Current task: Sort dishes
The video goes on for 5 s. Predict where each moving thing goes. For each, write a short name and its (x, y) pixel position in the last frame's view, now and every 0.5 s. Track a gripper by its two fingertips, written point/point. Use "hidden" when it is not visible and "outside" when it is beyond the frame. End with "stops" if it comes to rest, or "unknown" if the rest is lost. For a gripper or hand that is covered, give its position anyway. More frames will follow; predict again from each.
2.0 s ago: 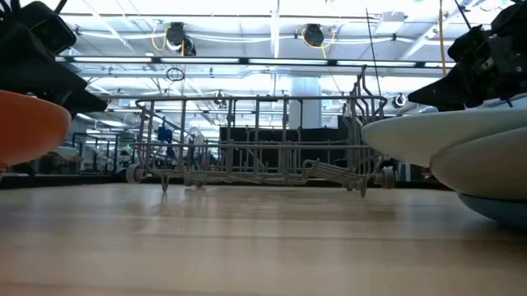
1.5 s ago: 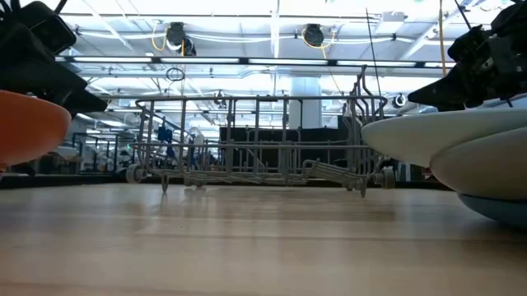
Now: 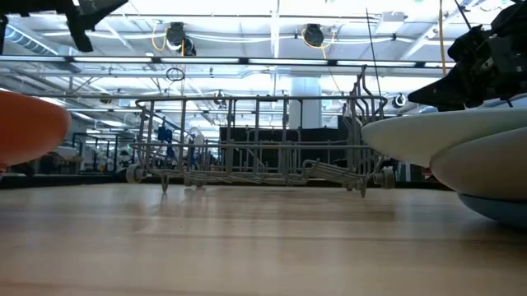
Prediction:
pale white plate: (465, 139) (465, 139) (465, 139) (465, 139) (465, 139) (465, 139) (465, 139) (466, 137) (467, 120) (464, 73) (461, 35)
robot's left gripper: outside outside outside outside outside (277, 9)/(257, 21) (364, 87)/(335, 137) (398, 131)/(378, 173) (404, 123)/(401, 136) (397, 113)/(397, 115) outside

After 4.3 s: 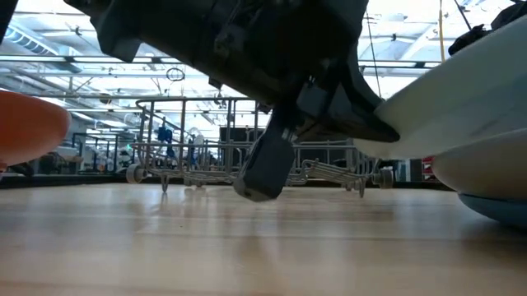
pale white plate: (465, 99) (461, 35) hidden (234, 16) (220, 49) (200, 84) (191, 99) (190, 101) (194, 105) (198, 107) (199, 108)
grey wire dish rack: (260, 141) (255, 143) (254, 143) (254, 143) (254, 143) (254, 143) (257, 143) (264, 143) (272, 144) (283, 144) (287, 145)
robot's left gripper: (398, 126)/(397, 128) (439, 20)/(439, 22) outside outside (213, 9)/(214, 8) (192, 32)/(193, 32) (182, 55)/(182, 55) (185, 55)/(186, 54) (184, 67)/(185, 66) (188, 80)/(189, 79) (190, 78)/(196, 72)

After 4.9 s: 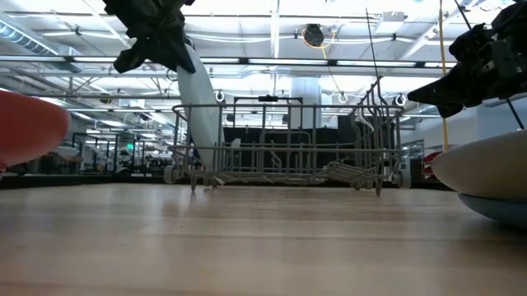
robot's left gripper: (191, 77)/(195, 73) (184, 68)/(196, 53) (176, 44)/(186, 28) (178, 14)/outside outside outside outside outside (438, 26)/(424, 47) (450, 113)/(419, 144) (525, 173)/(491, 223)

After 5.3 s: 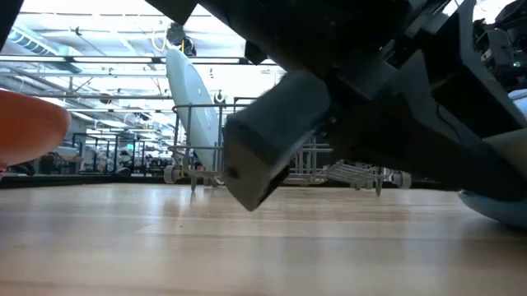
grey plate: (496, 164) (450, 96) (405, 27) (352, 13) (293, 35) (251, 59) (233, 89) (232, 96) (228, 106) (226, 111) (225, 111)
blue plate: (502, 208) (489, 209) (476, 210) (471, 210) stops
robot's left gripper: outside (504, 155)/(503, 157) outside outside outside (245, 24)/(245, 24) (228, 46)/(228, 46) (231, 45)/(231, 45) (227, 51)/(227, 51) (225, 59)/(225, 58) (223, 61)/(224, 61)

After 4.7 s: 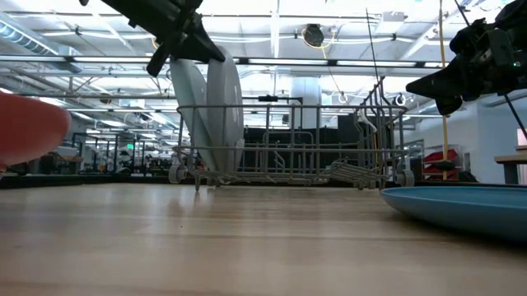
robot's left gripper: (224, 61)/(224, 61) (223, 62)/(225, 60) (221, 50)/(229, 39) outside outside (263, 27)/(270, 19) (243, 49)/(251, 43) (224, 37)/(233, 34) (263, 15)/(270, 6) (234, 62)/(242, 59) (223, 45)/(229, 44)

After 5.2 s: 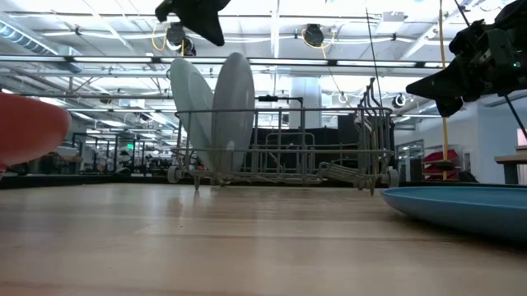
blue plate: (471, 210) (471, 210) (471, 210) (471, 210) (478, 211) (470, 136) (449, 50) (378, 9) (324, 14) (314, 40) (302, 62)
robot's left gripper: (222, 44)/(223, 44) outside (366, 63)/(348, 80) (430, 161)/(407, 194) (452, 203)/(433, 231) (453, 209)/(452, 210) outside outside outside outside (313, 7)/(313, 7)
robot's right gripper: (406, 89)/(406, 89) (406, 89)/(406, 89) (406, 89)/(406, 89) (406, 89)/(406, 89) (406, 89)/(406, 89) (406, 89)/(406, 89) (406, 87)/(406, 87) (420, 12)/(420, 13) outside (426, 4)/(426, 5) (426, 6)/(425, 7)

